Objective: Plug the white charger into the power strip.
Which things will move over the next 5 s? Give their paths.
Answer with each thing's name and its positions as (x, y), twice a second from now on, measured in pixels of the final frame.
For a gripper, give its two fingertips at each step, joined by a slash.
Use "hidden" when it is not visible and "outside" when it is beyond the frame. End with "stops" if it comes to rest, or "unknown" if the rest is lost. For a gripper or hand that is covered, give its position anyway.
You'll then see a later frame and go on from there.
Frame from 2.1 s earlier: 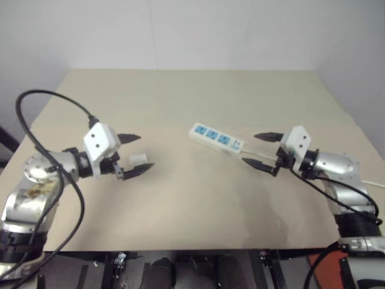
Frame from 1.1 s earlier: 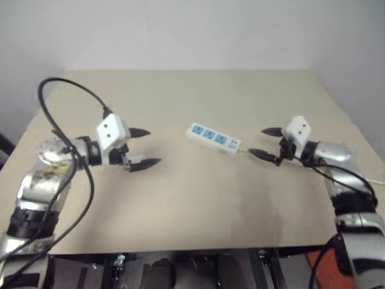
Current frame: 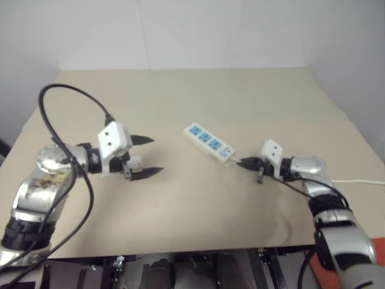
white power strip with blue sockets: (209, 143) (202, 160) (202, 160) (202, 160) (202, 160) (202, 160) (203, 172) (184, 194) (174, 197) stops
left gripper: (155, 140)/(164, 168) (155, 145)/(163, 173) (154, 148)/(161, 176) (153, 148)/(160, 176) (152, 153)/(161, 180) (152, 152)/(161, 179) (150, 151)/(159, 177) (140, 136)/(147, 162) (136, 137)/(141, 162) (136, 144)/(139, 169) (137, 151)/(139, 171)
right gripper: (239, 160)/(236, 163) (235, 171)/(230, 181) (242, 161)/(227, 177) (229, 156)/(215, 172) (224, 161)/(211, 177) (221, 161)/(208, 176) (225, 170)/(214, 188) (204, 181)/(202, 206) (194, 182)/(194, 207) (192, 182)/(192, 207) (191, 182)/(191, 207)

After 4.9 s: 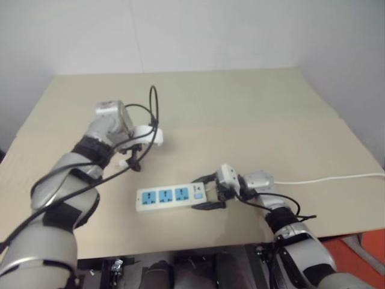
white charger: (127, 164) (128, 164) (131, 150) (179, 157) (185, 170) (187, 184) (187, 188) (188, 189) (187, 190) (184, 193) (183, 195)
left gripper: (137, 149)/(140, 171) (137, 160)/(139, 170) (141, 148)/(142, 157) (189, 144)/(191, 154) (192, 155)/(194, 165) (196, 171)/(196, 181) (195, 175)/(196, 185) (196, 175)/(197, 185) (196, 178)/(196, 188) (191, 182)/(192, 192) (190, 184)/(191, 195)

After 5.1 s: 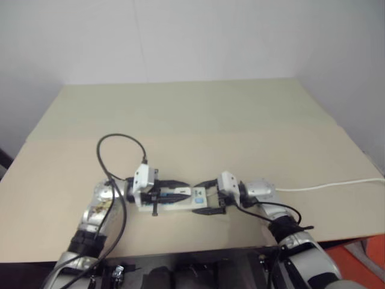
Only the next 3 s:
white charger: (183, 195) (182, 196) (182, 198) (182, 198) (183, 198) (187, 201) (188, 202)
left gripper: (190, 185)/(191, 196) (190, 187)/(190, 198) (188, 188)/(188, 201) (178, 188)/(179, 208) (169, 187)/(170, 214) (140, 188)/(142, 219) (123, 188)/(126, 220)
right gripper: (192, 187)/(191, 211) (192, 188)/(191, 212) (192, 188)/(191, 212) (191, 188)/(191, 214) (191, 188)/(192, 216) (225, 185)/(226, 214) (249, 185)/(250, 215)

